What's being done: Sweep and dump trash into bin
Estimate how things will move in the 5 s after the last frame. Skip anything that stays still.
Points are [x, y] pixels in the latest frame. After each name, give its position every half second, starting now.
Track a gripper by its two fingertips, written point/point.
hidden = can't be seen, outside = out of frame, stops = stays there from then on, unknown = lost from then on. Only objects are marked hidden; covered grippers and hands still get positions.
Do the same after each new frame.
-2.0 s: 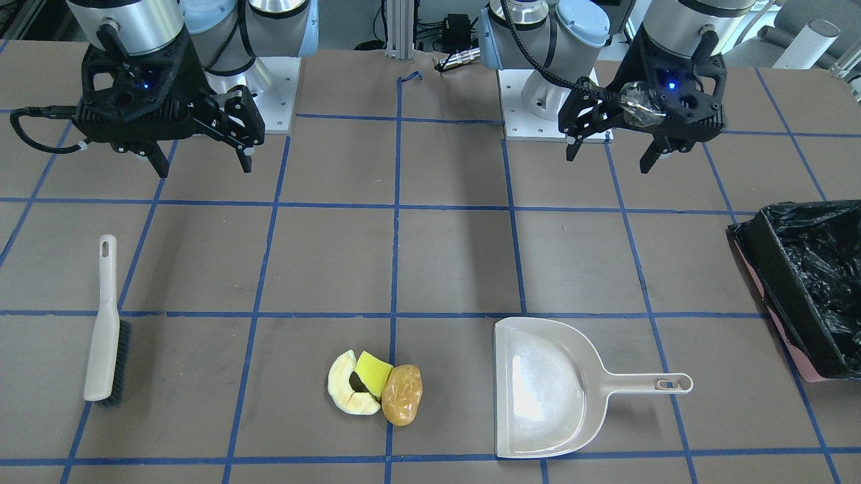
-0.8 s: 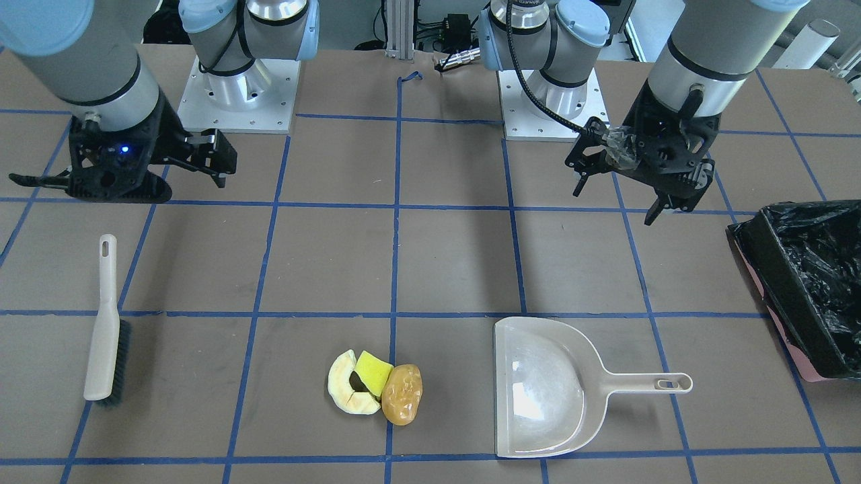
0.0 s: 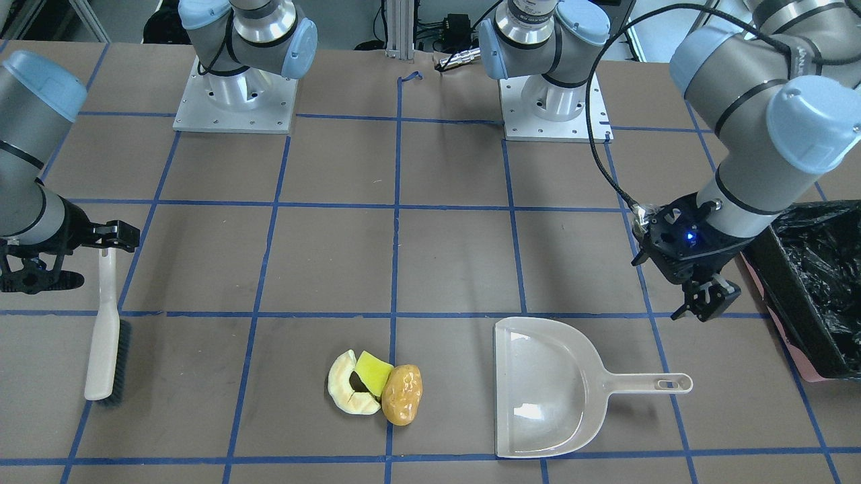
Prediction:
white hand brush: [105, 329] [104, 330] [102, 331] [101, 332] [129, 342] [159, 353] [192, 364] [234, 371] [273, 375] [299, 376] [326, 376]
robot's left gripper: [672, 315]/[636, 267] [663, 371]/[643, 318] [669, 398]/[652, 343] [655, 403]/[638, 350] [653, 403]/[636, 350] [652, 403]/[635, 352] [647, 401]/[633, 354] [642, 389]/[636, 368] stops
robot's right gripper: [131, 247]/[73, 249] [130, 245]/[81, 250] [129, 247]/[94, 252] [117, 251]/[101, 253] [116, 257]/[99, 258] [169, 267]/[151, 265] [229, 272]/[212, 269] [270, 281]/[254, 277] [305, 286]/[290, 282] [335, 281]/[321, 276] [363, 286]/[349, 281]

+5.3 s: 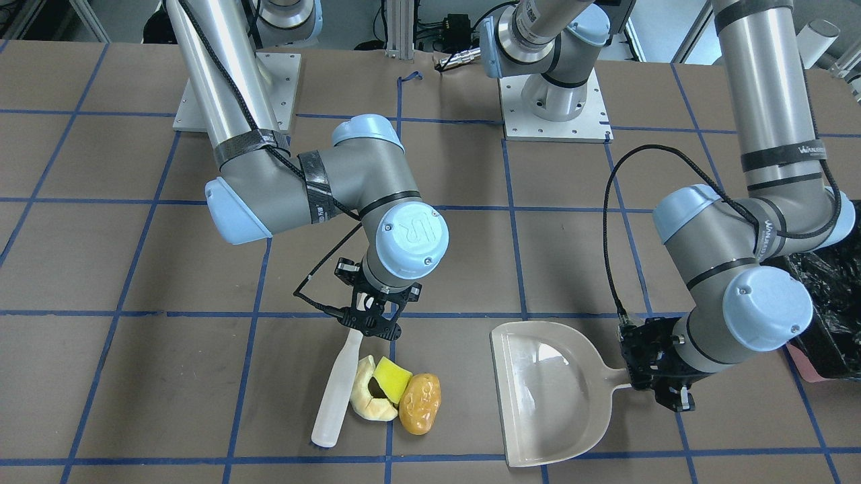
white hand brush: [342, 376] [371, 385] [399, 383] [427, 379] [458, 374] [493, 366] [521, 365] [493, 347] [457, 326] [331, 317] [197, 308]
white dustpan: [562, 391] [562, 391] [562, 391] [562, 391] [562, 391] [562, 391] [562, 391] [563, 390] [565, 389] [607, 365] [654, 340]
pale curved fruit slice: [369, 393] [395, 401] [424, 401] [453, 399] [484, 393] [519, 381] [540, 379] [541, 380] [538, 382] [579, 359] [624, 333]
yellow sponge piece: [391, 379] [418, 389] [447, 395] [476, 400] [507, 399] [541, 387] [562, 384] [566, 382] [568, 381] [610, 359] [656, 335]
brown potato: [420, 403] [446, 414] [468, 425] [489, 437] [513, 443] [542, 440] [560, 435] [563, 433] [564, 432] [605, 409] [651, 385]
robot's left gripper: [644, 387]/[639, 367] [647, 387]/[641, 367] [646, 386]/[641, 367] [646, 385]/[640, 366] [645, 385]/[639, 366] [645, 385]/[639, 366] [645, 385]/[639, 366] [644, 385]/[638, 365] [647, 384]/[641, 365] [652, 382]/[645, 363] [695, 367]/[687, 348]
robot's right gripper: [376, 291]/[362, 286] [400, 299]/[386, 294] [417, 293]/[403, 291] [424, 289]/[409, 289] [449, 283]/[435, 285] [475, 280]/[461, 282] [504, 278]/[489, 279] [517, 257]/[503, 258] [462, 226]/[446, 224] [339, 157]/[322, 153] [190, 146]/[173, 143]

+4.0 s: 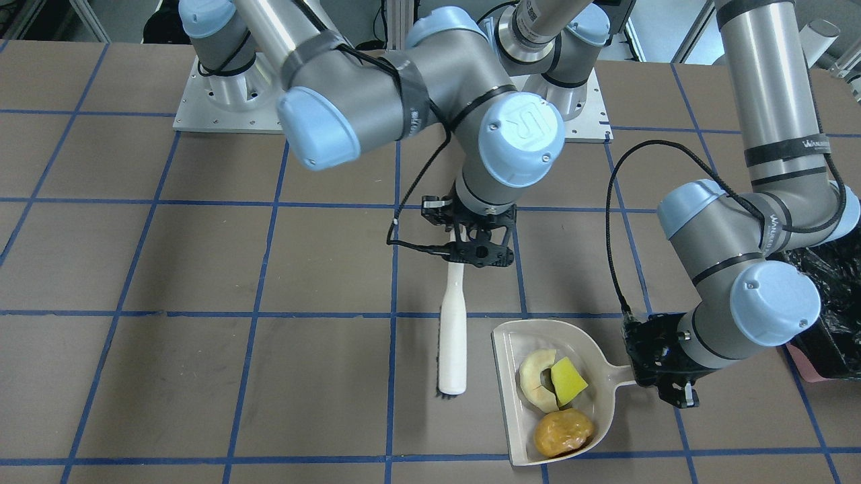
white hand brush: [453, 324] [319, 316] [184, 308] [78, 307] [76, 334] [76, 354] [85, 357] [93, 360] [93, 359] [95, 355] [98, 350]
white dustpan: [565, 389] [612, 363] [658, 338] [712, 305] [790, 246] [848, 202] hidden hidden hidden hidden [858, 230]
pale curved fruit slice: [538, 382] [583, 356] [628, 331] [681, 299] [764, 242] [826, 199] hidden hidden hidden hidden [839, 227]
yellow sponge piece: [568, 380] [614, 357] [660, 333] [714, 303] [794, 246] [854, 203] hidden hidden hidden hidden hidden
brown potato: [564, 432] [609, 407] [655, 382] [708, 350] [787, 289] [846, 243] hidden hidden hidden hidden [843, 269]
robot's left gripper: [648, 384]/[642, 364] [653, 382]/[647, 363] [702, 364]/[694, 344] [806, 307]/[797, 288] outside outside outside outside outside outside outside
robot's right gripper: [453, 223]/[437, 221] [325, 150]/[307, 145] [179, 149]/[161, 147] [111, 224]/[95, 222] [100, 255]/[82, 254] [109, 271]/[92, 271] [119, 275]/[102, 275] [119, 275]/[103, 275] [120, 275]/[104, 275] [120, 274]/[104, 274] [130, 273]/[88, 273]

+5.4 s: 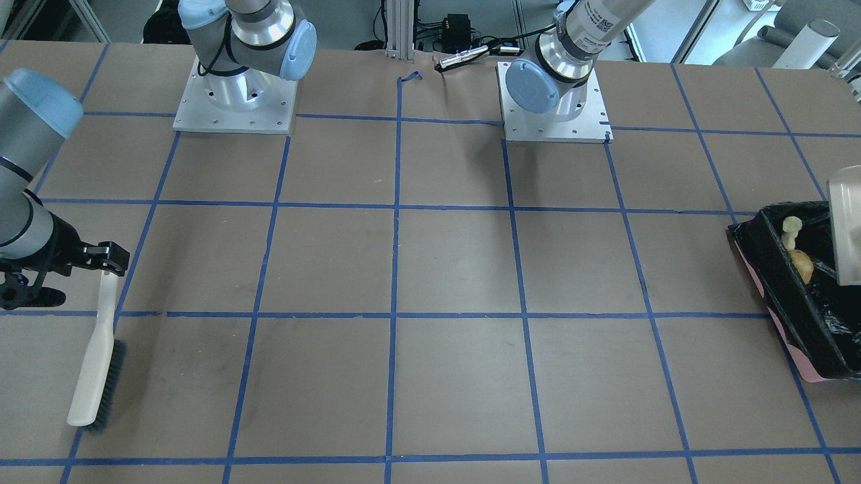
white dustpan: [856, 226] [858, 226] [857, 224] [856, 221] [856, 219] [856, 216] [856, 209] [856, 201] [854, 199] [855, 192] [859, 182]
robot's right gripper: [120, 269]/[70, 269] [62, 209]/outside [139, 173]/[60, 173] [232, 160]/[155, 160] [234, 165]/[156, 164] [232, 170]/[153, 170] [233, 179]/[158, 178] [221, 188]/[147, 189] [208, 187]/[133, 188] [211, 187]/[137, 189] [215, 187]/[142, 190]

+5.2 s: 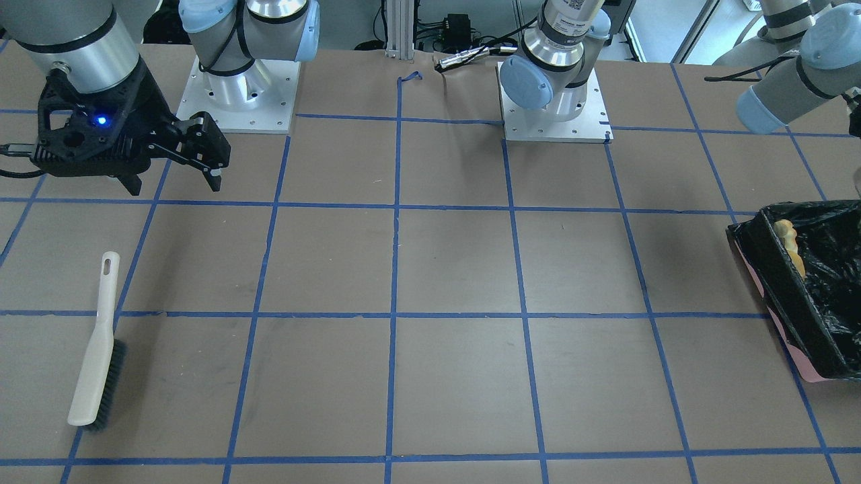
white dustpan: [860, 179] [860, 183] [860, 187] [857, 203] [840, 222] [802, 239] [732, 279] [647, 328] [593, 359] [575, 371] [558, 383]
robot's left gripper: outside outside outside outside outside outside [801, 269]/[790, 250] [720, 319]/[711, 300] [667, 367]/[661, 347] [648, 386]/[644, 366] [641, 388]/[637, 368]

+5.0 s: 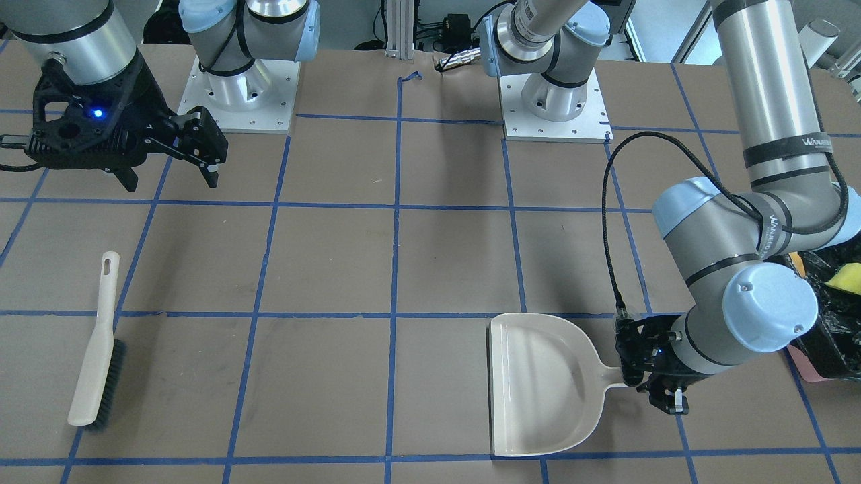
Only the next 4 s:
robot's left gripper: [641, 388]/[637, 368] [628, 392]/[624, 373] [626, 394]/[622, 371] [629, 400]/[619, 360] [618, 349]/[595, 310] [634, 276]/[592, 244] [639, 219]/[583, 202] [627, 176]/[567, 171] [624, 149]/[559, 146]

